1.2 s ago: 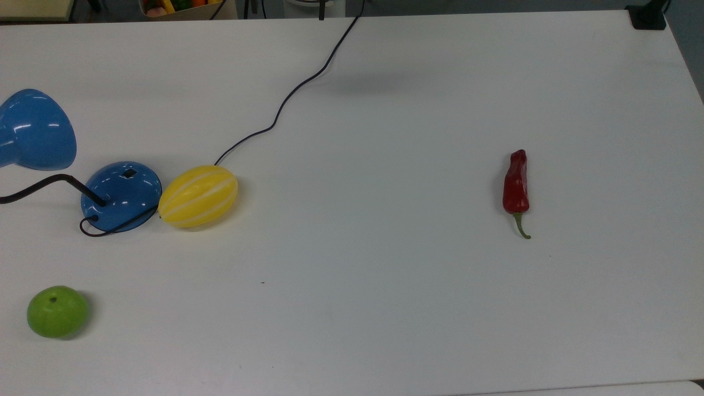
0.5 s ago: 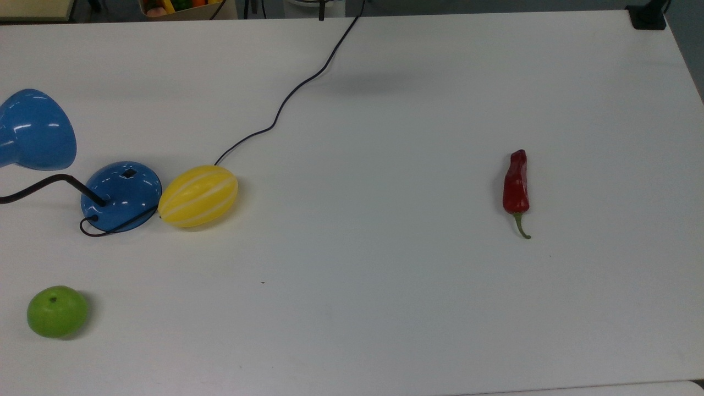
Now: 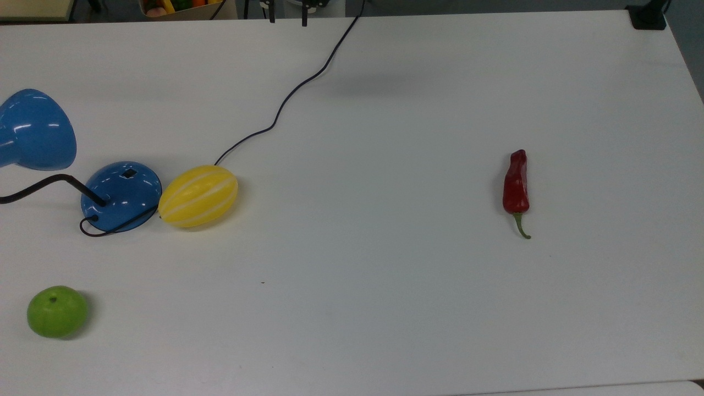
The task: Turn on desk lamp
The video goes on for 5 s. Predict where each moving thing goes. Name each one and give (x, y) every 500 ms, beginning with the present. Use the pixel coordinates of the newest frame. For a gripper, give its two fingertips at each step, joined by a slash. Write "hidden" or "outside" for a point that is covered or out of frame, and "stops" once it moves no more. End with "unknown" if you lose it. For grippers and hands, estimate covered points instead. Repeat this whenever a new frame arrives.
gripper: (274, 16)/(303, 18) (285, 18)/(286, 18) (247, 36)/(248, 36) (218, 72)/(219, 72) (189, 113)/(189, 113) (161, 146)/(161, 147) (139, 161)/(139, 161) (130, 171)/(131, 171) (129, 174)/(130, 174) stops

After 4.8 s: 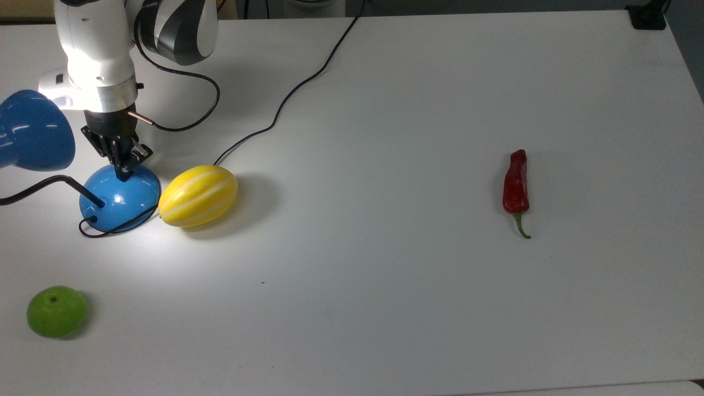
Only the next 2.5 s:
gripper: (125, 177)/(125, 177) (138, 167)/(138, 167) (203, 120)/(203, 120) (262, 48)/(263, 48) (270, 17)/(286, 18) (240, 0)/(300, 4)

